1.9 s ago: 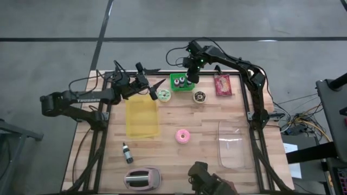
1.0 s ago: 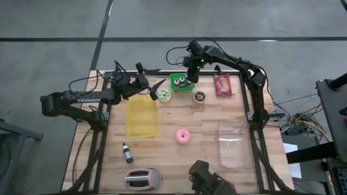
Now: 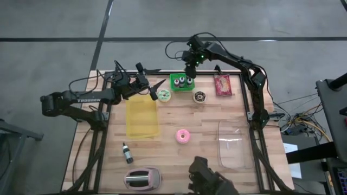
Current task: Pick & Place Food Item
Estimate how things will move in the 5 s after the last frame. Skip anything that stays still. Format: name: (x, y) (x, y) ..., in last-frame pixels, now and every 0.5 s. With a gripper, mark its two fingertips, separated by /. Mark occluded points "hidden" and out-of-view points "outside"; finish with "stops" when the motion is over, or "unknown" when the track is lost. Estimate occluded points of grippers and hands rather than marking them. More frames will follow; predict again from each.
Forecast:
robot's left gripper: (161, 70)/(166, 79) (156, 70)/(160, 80) (149, 74)/(154, 83) (144, 80)/(148, 89) (140, 86)/(143, 96) (140, 89)/(143, 98) (138, 87)/(142, 95) (140, 91)/(142, 100) (143, 101)/(143, 110) stops
robot's right gripper: (184, 71)/(185, 66) (177, 70)/(178, 65) (172, 80)/(171, 73) (187, 93)/(187, 85) (186, 101)/(186, 94) (186, 85)/(188, 80) (188, 79)/(190, 75) (187, 84)/(188, 79) (186, 95)/(187, 91) (196, 103)/(197, 99) (199, 105)/(199, 101)

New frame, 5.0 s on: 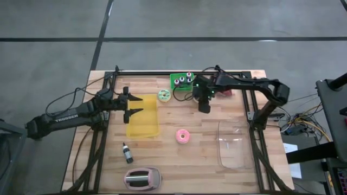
robot's right gripper: (199, 105)/(199, 101) (198, 106)/(199, 100) (198, 103)/(199, 98) (199, 102)/(199, 96) (199, 101)/(199, 99) (194, 105)/(194, 105) (192, 110)/(192, 110) (202, 115)/(202, 114) (221, 120)/(221, 119) (230, 137)/(231, 137) (232, 139)/(232, 139)

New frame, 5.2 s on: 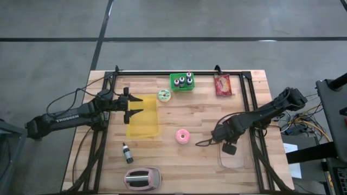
robot's left gripper: (143, 101)/(144, 110) (143, 101)/(144, 110) (143, 101)/(144, 110) (143, 101)/(144, 110) (143, 100)/(143, 109) (139, 103)/(139, 112) (135, 114)/(135, 121) (125, 130)/(125, 137) (123, 146)/(119, 155) (129, 145)/(123, 153) (131, 150)/(125, 158)
robot's right gripper: (231, 140)/(231, 140) (229, 143)/(229, 143) (227, 144)/(227, 143) (226, 143)/(228, 137) (224, 132)/(226, 126) (210, 122)/(212, 115) (201, 121)/(202, 114) stops

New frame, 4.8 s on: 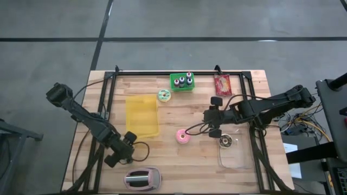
dark food coloring bottle: (127, 154) (127, 154) hidden hidden hidden hidden hidden (138, 129) (148, 122) (160, 109) (168, 103)
robot's left gripper: (131, 150)/(125, 158) (131, 150)/(125, 158) (131, 150)/(124, 157) (129, 153)/(127, 156) (126, 149)/(124, 152) (129, 139)/(127, 142) (134, 131)/(133, 134) (138, 126)/(138, 129) (149, 118)/(149, 121) (162, 106)/(162, 110) (169, 101)/(169, 104)
robot's right gripper: (203, 121)/(204, 114) (203, 121)/(204, 114) (204, 121)/(204, 114) (204, 121)/(204, 114) (204, 121)/(204, 114) (203, 121)/(203, 114) (202, 121)/(202, 114) (201, 121)/(201, 115) (195, 122)/(195, 115) (187, 116)/(188, 110) (186, 107)/(186, 99)

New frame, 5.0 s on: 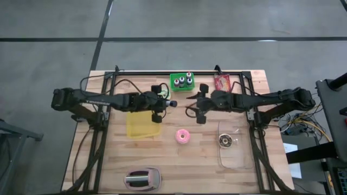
dark food coloring bottle: (168, 103) (171, 100) (171, 100) (172, 100) (172, 100) (172, 100) (172, 100) (171, 100) (170, 100) (170, 98) (170, 95)
robot's right gripper: (186, 107)/(186, 99) (185, 104)/(186, 94) (177, 108)/(177, 98) (176, 107)/(176, 99) (176, 106)/(176, 100) stops

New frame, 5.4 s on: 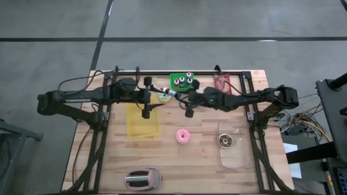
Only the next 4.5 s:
robot's left gripper: (165, 93)/(165, 104) (160, 85)/(162, 96) (160, 83)/(160, 94) (167, 82)/(166, 94) (169, 79)/(168, 91) (166, 79)/(164, 90) stops
robot's right gripper: (175, 98)/(176, 93) (184, 92)/(185, 87) (186, 95)/(187, 89) (179, 93)/(180, 87) stops

